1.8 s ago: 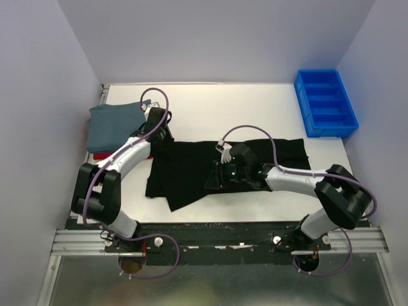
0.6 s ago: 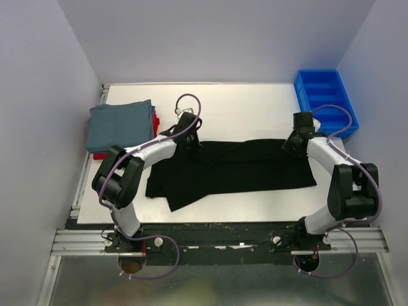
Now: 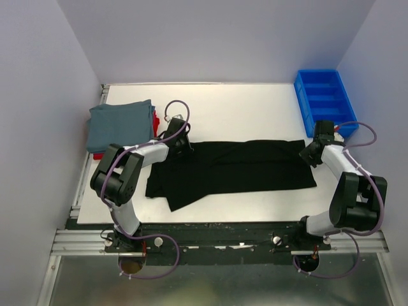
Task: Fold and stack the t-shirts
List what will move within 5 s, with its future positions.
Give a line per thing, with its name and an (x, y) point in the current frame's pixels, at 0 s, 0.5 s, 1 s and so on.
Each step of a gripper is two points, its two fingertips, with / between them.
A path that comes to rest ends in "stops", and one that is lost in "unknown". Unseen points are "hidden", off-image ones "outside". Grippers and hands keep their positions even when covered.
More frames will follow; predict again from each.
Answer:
robot's left gripper: (189, 151)/(191, 150) (185, 153)/(187, 153) (182, 153)/(184, 152) (178, 157)/(185, 156) (172, 190)/(179, 187) (166, 185)/(166, 185) (166, 162)/(166, 162) (176, 153)/(176, 153) (193, 132)/(193, 132) (218, 113)/(218, 113) (223, 110)/(223, 110)
robot's right gripper: (304, 161)/(304, 161) (301, 162)/(301, 162) (314, 156)/(314, 156) (270, 157)/(273, 159) (230, 182)/(234, 182) (251, 175)/(251, 175) (274, 176)/(274, 176) (271, 177)/(271, 177) (252, 184)/(252, 184) (212, 191)/(212, 191) (247, 170)/(247, 170)

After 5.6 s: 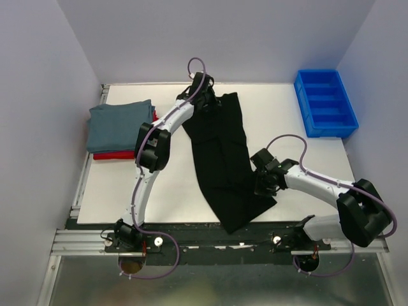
black t-shirt: (225, 162) (223, 163) (222, 162) (220, 160) (220, 158) (220, 158) (220, 157) (221, 153) stops
robot's left gripper: (219, 105)/(219, 105) (202, 116)/(202, 116) (200, 114)/(200, 114) (203, 108)/(203, 108) (202, 108)/(202, 108) (198, 123)/(198, 123) (199, 129)/(199, 129) (203, 120)/(203, 120) (191, 131)/(196, 130) (189, 178)/(194, 176) (192, 203)/(198, 202)
robot's right gripper: (257, 196)/(257, 196) (251, 200)/(251, 200) (232, 193)/(232, 193) (244, 146)/(244, 146) (240, 117)/(240, 117) (238, 125)/(238, 125) (238, 128)/(238, 128) (241, 121)/(241, 121) (251, 131)/(252, 132) (246, 186)/(248, 186) (249, 211)/(254, 212)

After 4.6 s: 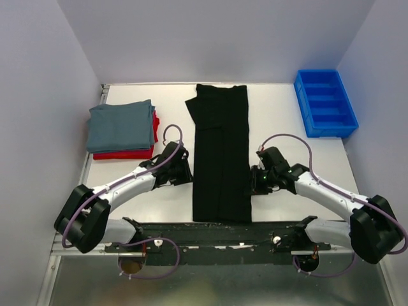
black t-shirt: (221, 152) (221, 152) (221, 152) (221, 152) (221, 150) (221, 142) (222, 134) (222, 129) stops
robot's left gripper: (188, 181)/(194, 180) (193, 206)/(199, 205) (190, 216)/(196, 215) (194, 218)/(194, 218) (199, 207)/(199, 207) (197, 169)/(197, 169) (198, 149)/(198, 149) (199, 139)/(199, 139) (197, 133)/(197, 133) (190, 132)/(202, 126) (189, 162)/(197, 158)
robot's right gripper: (246, 192)/(249, 193) (249, 213)/(254, 214) (249, 220)/(252, 220) (250, 220)/(250, 220) (252, 206)/(252, 206) (251, 171)/(251, 171) (248, 149)/(248, 149) (250, 136)/(250, 136) (248, 132)/(248, 132) (243, 130)/(258, 135) (250, 163)/(259, 165)

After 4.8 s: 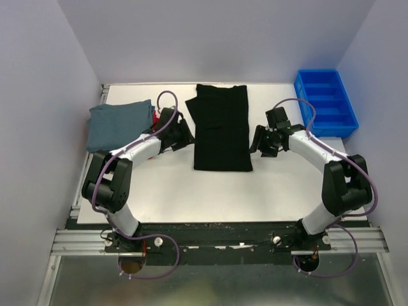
black t-shirt: (221, 128) (221, 128) (221, 128) (221, 128) (222, 131) (223, 136) (225, 138) (224, 131) (225, 123) stops
robot's left gripper: (187, 146)/(196, 142) (193, 164)/(200, 162) (194, 165)/(199, 163) (194, 168)/(197, 166) (194, 165)/(194, 165) (190, 168)/(190, 168) (194, 131)/(194, 131) (194, 110)/(194, 110) (188, 100)/(198, 95) (191, 117)/(199, 113) (195, 122)/(200, 119)
robot's right gripper: (250, 152)/(261, 155) (248, 164)/(254, 166) (248, 169)/(251, 170) (248, 170)/(248, 170) (251, 167)/(251, 167) (260, 172)/(260, 172) (258, 140)/(258, 140) (253, 113)/(253, 113) (249, 90)/(262, 98) (250, 111)/(261, 117) (246, 127)/(251, 129)

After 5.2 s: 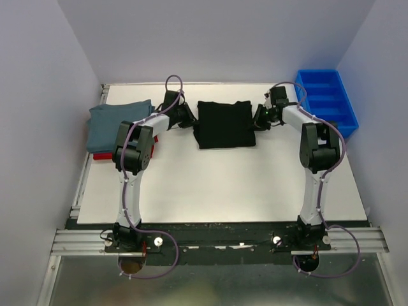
black t-shirt: (225, 125) (225, 138) (229, 172) (229, 175) (228, 178) stops
robot's left gripper: (197, 123)/(198, 123) (195, 133)/(195, 133) (197, 164)/(197, 164) (186, 163)/(196, 162) (194, 156)/(203, 155) (199, 157)/(207, 157) (202, 156)/(209, 156) (198, 159)/(206, 159) (203, 158)/(206, 158) (203, 155)/(203, 155) (200, 152)/(200, 152)
robot's right gripper: (247, 129)/(248, 130) (249, 143)/(249, 143) (255, 177)/(255, 177) (260, 172)/(268, 174) (259, 163)/(267, 165) (256, 158)/(265, 161) (256, 161)/(261, 162) (258, 160)/(258, 160) (257, 160)/(257, 160) (259, 156)/(259, 156) (260, 156)/(260, 156)

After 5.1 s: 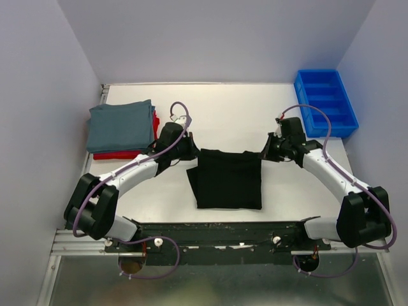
black t-shirt: (228, 179) (228, 173) (228, 170) (228, 170) (228, 170) (229, 170) (229, 170) (230, 170) stops
robot's left gripper: (200, 152)/(200, 152) (205, 138)/(205, 138) (199, 139)/(210, 138) (210, 140)/(210, 140) (207, 143)/(207, 143) (211, 160)/(211, 160) (205, 172)/(205, 172) (207, 179)/(207, 179) (206, 184)/(206, 184) (207, 190)/(207, 190) (204, 187)/(204, 187)
robot's right gripper: (260, 156)/(260, 156) (258, 144)/(258, 144) (257, 142)/(266, 145) (248, 147)/(248, 147) (251, 148)/(251, 148) (243, 174)/(243, 174) (249, 180)/(249, 180) (254, 191)/(254, 191) (260, 185)/(260, 185) (261, 194)/(261, 194) (268, 187)/(268, 187)

